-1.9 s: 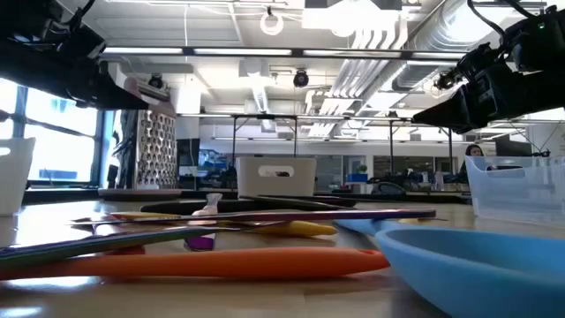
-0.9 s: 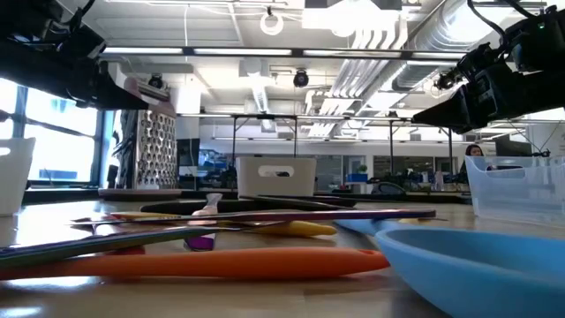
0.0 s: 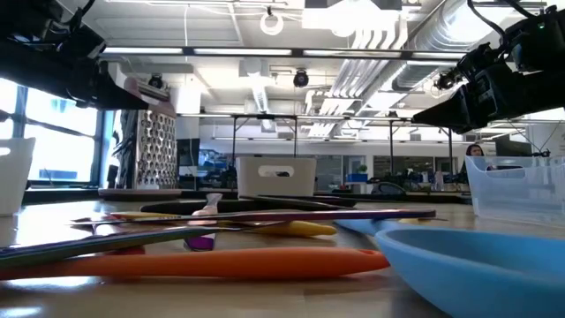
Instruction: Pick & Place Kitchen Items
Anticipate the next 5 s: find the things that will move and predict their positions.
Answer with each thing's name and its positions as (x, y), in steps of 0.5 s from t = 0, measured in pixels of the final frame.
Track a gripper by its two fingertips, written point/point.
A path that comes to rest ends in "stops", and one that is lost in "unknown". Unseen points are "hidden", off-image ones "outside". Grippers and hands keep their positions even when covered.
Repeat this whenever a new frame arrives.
robot's left gripper: (150, 97)/(150, 97) (150, 97)/(150, 97) (153, 85)/(153, 85) outside outside outside outside (204, 39)/(202, 15) (195, 46)/(192, 23) (120, 3)/outside outside
robot's right gripper: (413, 120)/(413, 120) (413, 120)/(413, 120) (413, 119)/(413, 119) (424, 27)/(423, 27) (389, 35)/(389, 35) (369, 30)/(362, 45) (354, 56)/(348, 68) (361, 131)/(353, 134) (356, 83)/(343, 88) (353, 81)/(333, 91) (353, 132)/(334, 144)

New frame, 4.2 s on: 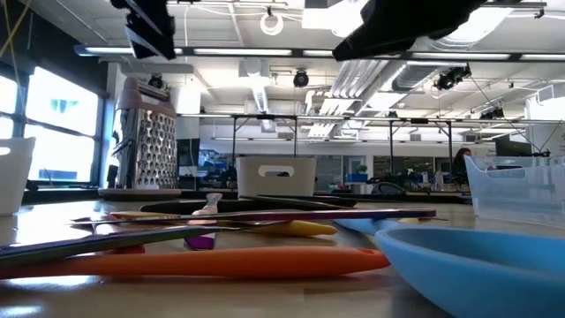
iridescent table knife: (256, 216) (256, 216) (256, 216) (256, 216) (256, 216) (252, 216) (242, 217) (252, 192) (291, 94) (306, 6) (295, 10)
robot's left gripper: (170, 39)/(165, 13) outside outside outside outside outside outside outside outside outside outside
robot's right gripper: (351, 45)/(336, 56) (356, 128)/(338, 135) (346, 127)/(330, 141) (333, 189)/(322, 188) (338, 209)/(325, 205) (332, 241)/(323, 234) (329, 243)/(326, 241) (318, 228)/(315, 227) (318, 70)/(315, 77) (328, 27)/(324, 35) (327, 28)/(324, 36)

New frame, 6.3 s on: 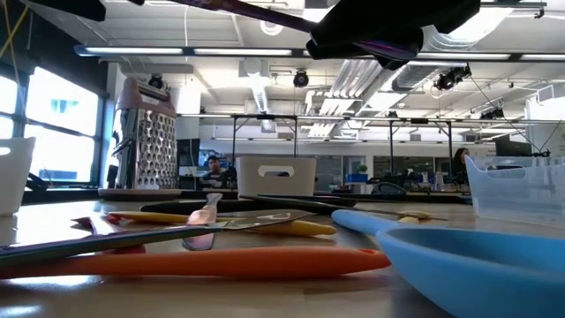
iridescent table knife: (274, 18) (268, 21) (263, 25) (255, 25) (246, 34) (253, 35) (255, 52) (247, 88) (260, 123) (267, 140) (271, 148)
robot's left gripper: outside outside outside outside outside outside outside (233, 69)/(233, 69) (246, 108)/(246, 108) (257, 125)/(257, 125) (268, 126)/(268, 126)
robot's right gripper: (313, 41)/(311, 48) (315, 46)/(313, 53) (311, 49)/(310, 56) (302, 55)/(301, 62) (294, 48)/(293, 56) (280, 25)/(283, 38) outside outside outside outside outside

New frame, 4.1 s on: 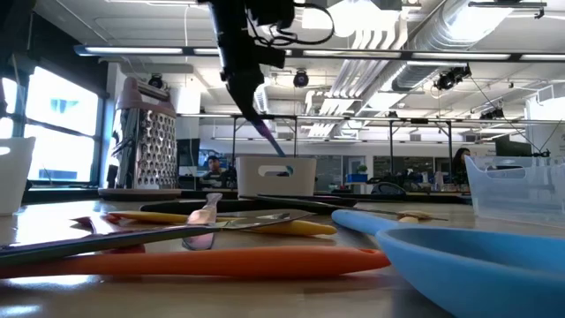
iridescent table knife: (262, 129) (268, 143) (271, 150) (274, 156) (275, 169) (275, 174) stops
robot's left gripper: (253, 114)/(253, 114) (257, 125)/(257, 125) (268, 126)/(268, 126) (266, 142)/(267, 142) (264, 148)/(266, 150) (259, 127)/(262, 131) (211, 93)/(211, 84) (138, 72)/(130, 56) (39, 19)/outside (73, 51)/(98, 25) (95, 138)/(139, 115)

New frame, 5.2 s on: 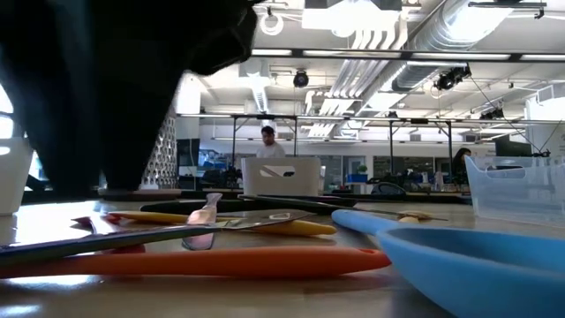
iridescent table knife: (154, 236) (154, 236) (154, 236) (156, 236) (157, 235) (148, 229) (132, 226) (118, 227) (103, 229) (100, 234) (103, 236)
robot's left gripper: (63, 155)/(108, 139) outside/(49, 154) outside/(23, 187) outside outside outside outside outside outside (5, 269)/(15, 271) (33, 263)/(61, 270)

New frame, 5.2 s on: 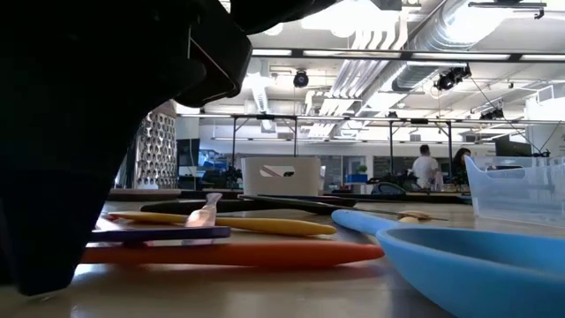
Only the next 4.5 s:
robot's left gripper: (62, 257)/(87, 264) (51, 258)/(77, 264) (88, 221)/(115, 218) (146, 182)/(171, 171) (129, 10)/outside outside outside outside outside outside
robot's right gripper: outside outside outside outside outside outside/(420, 19) (368, 40)/(372, 71) outside/(351, 31) (301, 22)/(310, 42) (290, 43)/(298, 61)

